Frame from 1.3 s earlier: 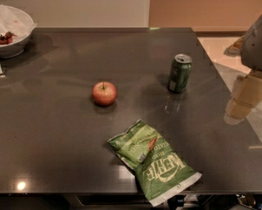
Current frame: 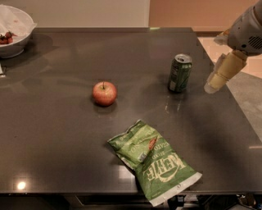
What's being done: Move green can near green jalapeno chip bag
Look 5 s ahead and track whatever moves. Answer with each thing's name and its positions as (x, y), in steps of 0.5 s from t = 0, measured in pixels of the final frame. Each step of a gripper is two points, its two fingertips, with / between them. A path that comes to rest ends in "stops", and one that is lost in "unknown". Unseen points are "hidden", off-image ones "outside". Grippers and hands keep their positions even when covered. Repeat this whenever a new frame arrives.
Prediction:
green soda can: (180, 73) (180, 73) (180, 73) (180, 73) (180, 73) (179, 73) (178, 74) (180, 81) (178, 88) (171, 96) (162, 103)
robot gripper: (209, 90)/(216, 40) (199, 81)/(209, 39) (190, 78)/(202, 41) (185, 79)/(195, 46) (179, 79)/(187, 52) (177, 75)/(183, 57) (178, 76)/(181, 57) (181, 85)/(183, 63) (180, 93)/(178, 69) (174, 101)/(170, 76) (165, 108)/(158, 83)

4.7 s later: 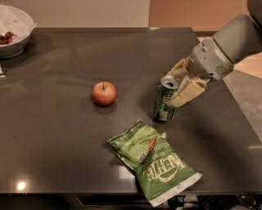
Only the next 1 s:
green soda can: (167, 98) (161, 104) (158, 107)
robot gripper: (170, 104)/(165, 78) (164, 109)/(157, 84) (161, 112)/(154, 87)

